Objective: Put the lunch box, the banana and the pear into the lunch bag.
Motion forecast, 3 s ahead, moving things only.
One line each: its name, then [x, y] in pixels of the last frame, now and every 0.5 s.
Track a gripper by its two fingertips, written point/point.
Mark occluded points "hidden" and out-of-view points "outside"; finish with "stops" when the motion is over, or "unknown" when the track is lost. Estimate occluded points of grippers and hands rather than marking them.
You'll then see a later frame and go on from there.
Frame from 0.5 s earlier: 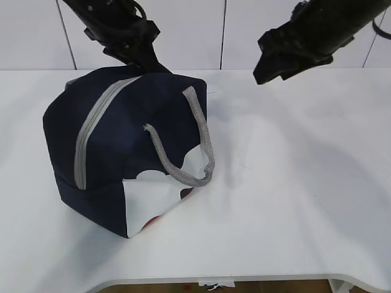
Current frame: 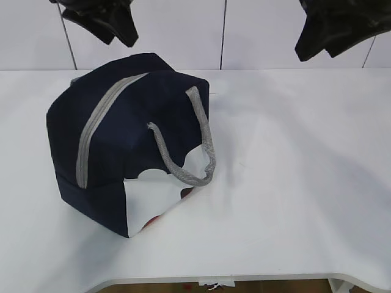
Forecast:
robot's left gripper: [117, 39]/[137, 42] outside/[29, 1] outside stops
robot's right gripper: [300, 56]/[326, 52] [364, 34]/outside outside outside stops

